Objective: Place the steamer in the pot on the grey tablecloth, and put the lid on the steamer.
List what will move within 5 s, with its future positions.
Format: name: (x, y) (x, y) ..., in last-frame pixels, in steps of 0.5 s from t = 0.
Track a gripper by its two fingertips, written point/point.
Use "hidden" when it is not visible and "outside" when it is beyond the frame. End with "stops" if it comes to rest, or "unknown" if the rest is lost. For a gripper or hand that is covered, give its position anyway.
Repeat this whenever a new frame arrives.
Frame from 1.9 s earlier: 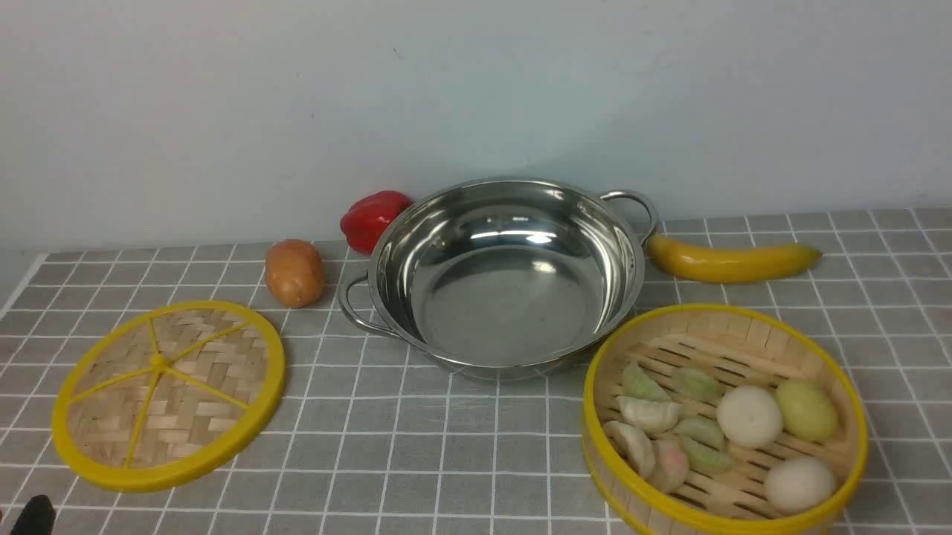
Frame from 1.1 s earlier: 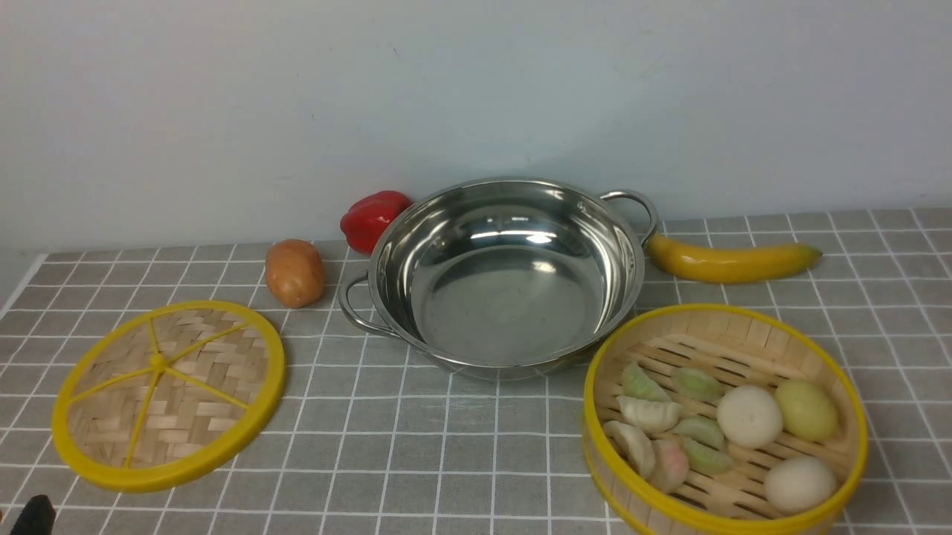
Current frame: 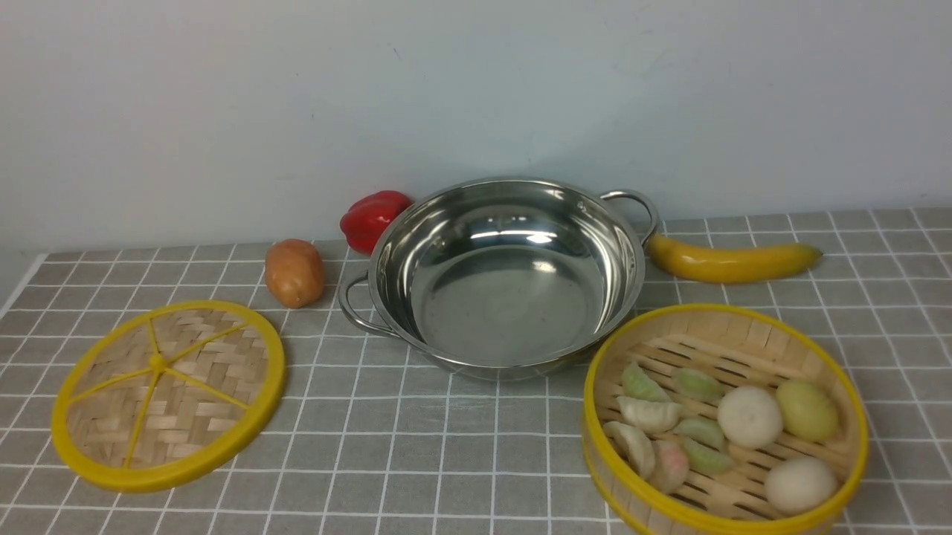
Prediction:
yellow-rimmed bamboo steamer with dumplings: (724, 422) (724, 422) (724, 422) (727, 424) (738, 435) (734, 366) (600, 282) (499, 243) (492, 243) (500, 262) (504, 273)
robot's left gripper: outside outside outside outside outside outside outside outside/(5, 452) outside/(6, 453) outside/(10, 454) outside
robot's right gripper: outside outside (895, 434)/(931, 442) (857, 416)/(889, 423) (845, 447)/(868, 453) (877, 402)/(886, 403) (683, 207)/(691, 206) (573, 186)/(581, 185) (587, 225)/(594, 223) (587, 244)/(598, 242) (569, 218)/(613, 210)

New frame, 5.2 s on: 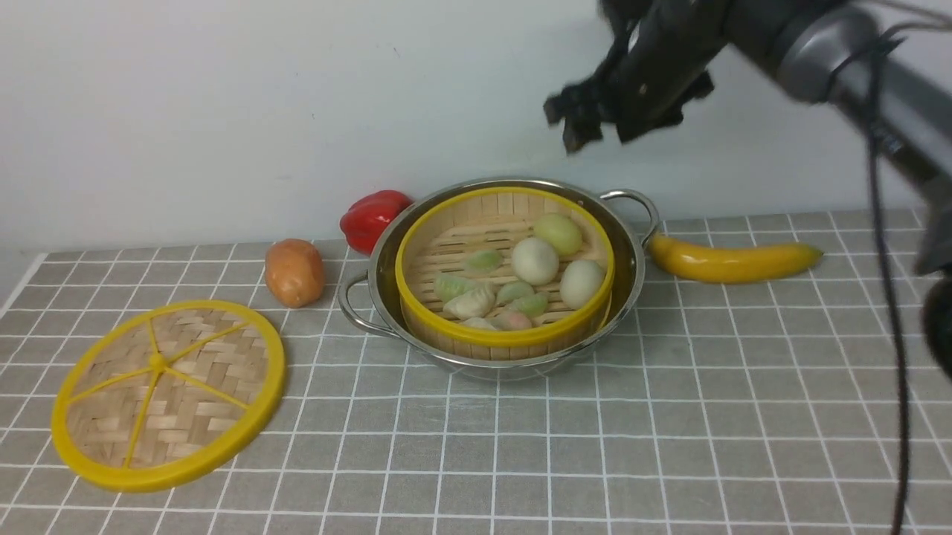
yellow-rimmed woven bamboo lid: (168, 394) (168, 394) (168, 394) (168, 394) (168, 394) (146, 365) (310, 245) (463, 212) (498, 251) (501, 260) (504, 260)
robot's left gripper: outside (4, 338)/(52, 336) (95, 303)/(132, 303) (107, 331)/(138, 323) (138, 358)/(167, 353) (140, 366)/(155, 363) (245, 148)/(261, 149) (482, 197)/(495, 203) (488, 211)/(500, 217) (495, 222)/(507, 228) (501, 222)/(513, 227)
robot's right gripper: (572, 142)/(621, 137) outside outside outside outside outside outside outside stops

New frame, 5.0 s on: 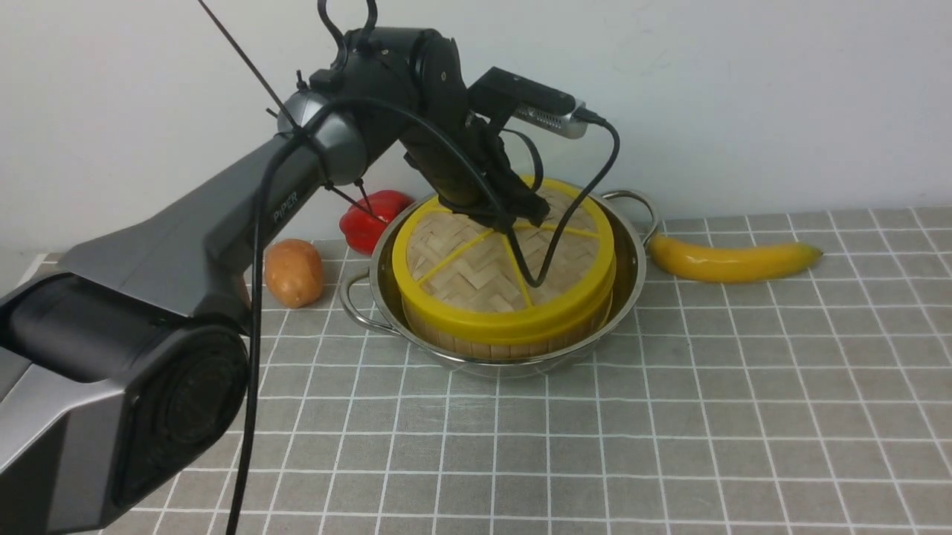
robot's left gripper: (501, 222)/(513, 227) (503, 219)/(514, 225) (500, 217)/(511, 223) (501, 212)/(513, 218) (505, 220)/(516, 226) (504, 220)/(516, 227) (455, 136)/(507, 164) outside (192, 325)/(192, 325) (112, 414)/(115, 415) (89, 412)/(94, 416)

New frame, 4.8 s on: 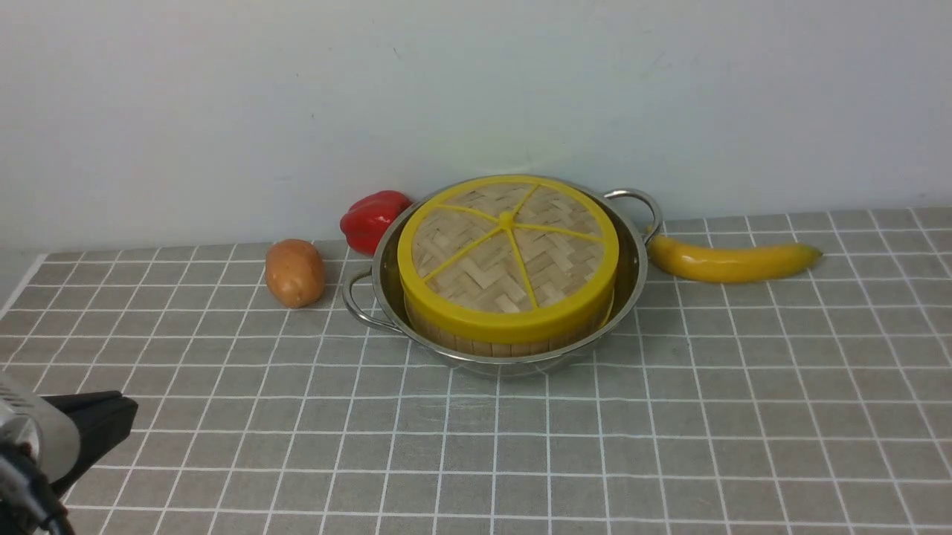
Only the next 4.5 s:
robot's left gripper: (107, 412)/(111, 414) outside outside outside outside outside outside stops

